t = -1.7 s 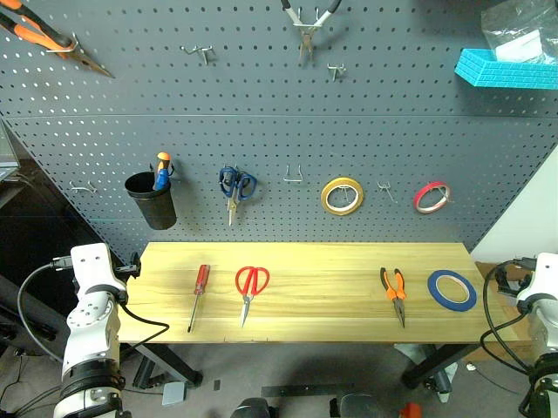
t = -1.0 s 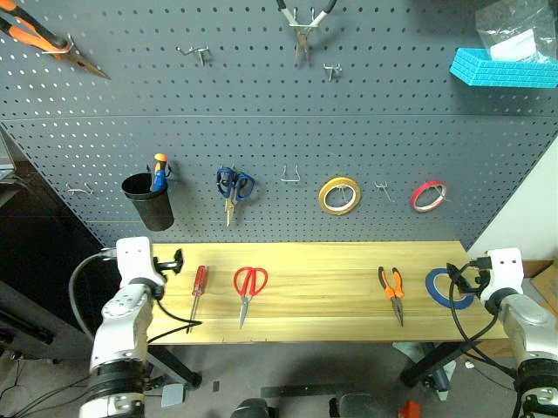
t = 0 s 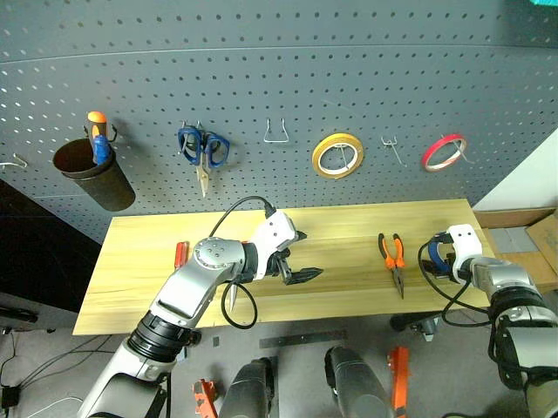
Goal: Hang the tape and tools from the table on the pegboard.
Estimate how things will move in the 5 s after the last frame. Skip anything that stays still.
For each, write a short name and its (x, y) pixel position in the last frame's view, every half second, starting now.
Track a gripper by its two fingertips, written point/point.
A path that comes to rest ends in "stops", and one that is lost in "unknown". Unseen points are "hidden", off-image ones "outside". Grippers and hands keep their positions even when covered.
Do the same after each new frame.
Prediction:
blue tape roll: (451, 254) (451, 243) (451, 231) (438, 225) (418, 198) (398, 171) (392, 159) (390, 159) stops
small orange and black pliers: (394, 261) (395, 261) (397, 260) (397, 259) (397, 259) (397, 259) (393, 257) (391, 256) (389, 255) (376, 248) (333, 188)
left gripper: (323, 270)/(307, 236) (329, 266)/(311, 231) (334, 262)/(316, 225) (341, 255)/(321, 216) (337, 250)/(317, 211) (332, 244)/(313, 205) (315, 249)/(300, 211) (310, 261)/(298, 222) (307, 267)/(296, 229) (293, 258)/(276, 224) (263, 235)/(238, 209)
right gripper: (443, 264)/(466, 261) (442, 256)/(460, 253) (442, 248)/(454, 244) (425, 245)/(432, 240) (406, 233)/(427, 220) (388, 221)/(422, 200) (383, 224)/(421, 210) (381, 233)/(412, 226) (381, 241)/(403, 239) (368, 238)/(386, 236) (323, 186)/(343, 181)

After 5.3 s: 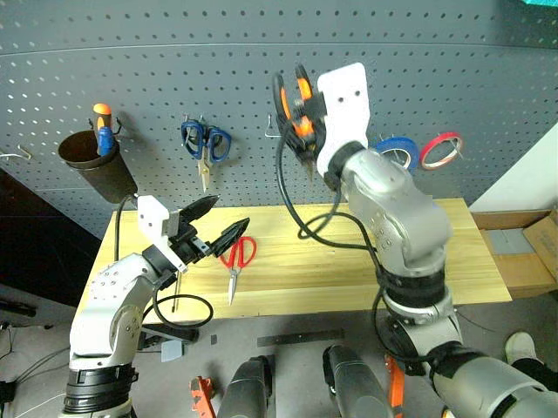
small orange and black pliers: (296, 118) (271, 45) (280, 71) (283, 109) (284, 120) stops
left gripper: (249, 219)/(219, 196) (255, 202)/(222, 179) (268, 195)/(235, 170) (266, 195)/(235, 170) (265, 197)/(232, 174) (251, 250)/(218, 235) (242, 274)/(209, 266) (235, 273)/(219, 270) (234, 271)/(221, 268) stops
right gripper: (287, 122)/(308, 115) (260, 54)/(282, 48) (271, 81)/(291, 75) (274, 120)/(295, 115) (274, 135)/(299, 127) (266, 211)/(301, 185) (249, 246)/(279, 216) (261, 250)/(288, 218) (274, 255)/(297, 219) (283, 262)/(301, 224) (283, 271)/(296, 229)

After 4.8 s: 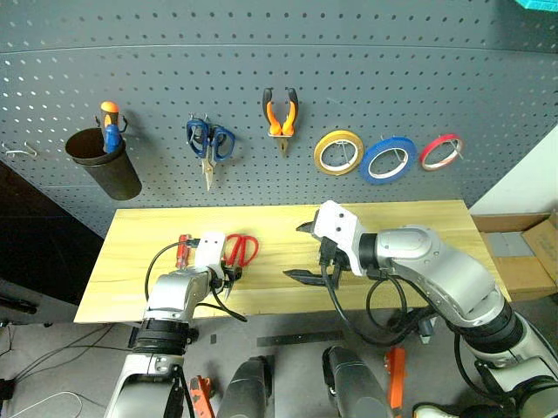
red-handled scissors: (236, 259) (237, 258) (230, 246) (214, 209) (202, 165) (210, 160) (209, 154) (209, 152) (205, 148) (201, 146) (197, 147)
left gripper: (237, 270)/(219, 266) (234, 267)/(224, 265) (225, 257)/(218, 256) (208, 224)/(201, 222) (196, 185)/(188, 183) (205, 180)/(196, 178) (219, 196)/(189, 194) (201, 230)/(159, 228) (192, 245)/(153, 245) (187, 245)/(166, 245) (175, 249)/(167, 249)
right gripper: (282, 272)/(296, 229) (284, 271)/(297, 228) (288, 258)/(303, 213) (300, 233)/(316, 185) (303, 224)/(319, 178) (292, 203)/(313, 154) (286, 196)/(310, 150) (262, 222)/(290, 187) (236, 231)/(269, 203) (231, 224)/(264, 195) (217, 224)/(244, 184)

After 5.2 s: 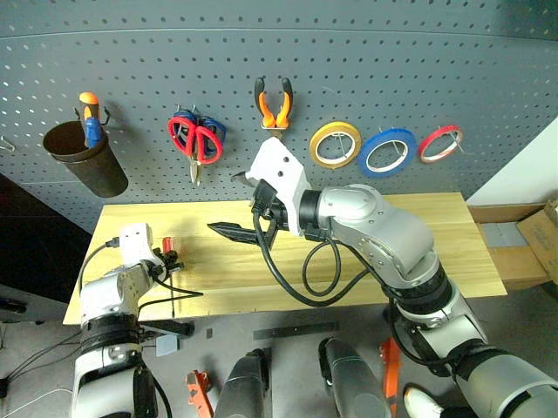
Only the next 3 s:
blue tape roll: (387, 152) (391, 161) (387, 164) (384, 165) hidden hidden (374, 179)
small orange and black pliers: (275, 110) (284, 118) hidden hidden hidden (275, 134) (280, 145)
red-handled scissors: (194, 147) (208, 151) (208, 152) (207, 154) (206, 158) (205, 163) (214, 172)
red-handled screwdriver: (170, 269) (129, 144) (39, 61) (71, 91) hidden hidden (123, 153)
left gripper: (173, 252)/(165, 252) (139, 125)/(124, 125) (44, 34)/(19, 36) (78, 67)/(59, 68) (128, 62)/(85, 62) (184, 114)/(137, 115) (218, 222)/(177, 218)
right gripper: (207, 225)/(231, 178) (214, 191)/(235, 141) (205, 165)/(235, 114) (195, 158)/(222, 105) (217, 150)/(245, 99) (255, 166)/(290, 124) (309, 236)/(340, 210)

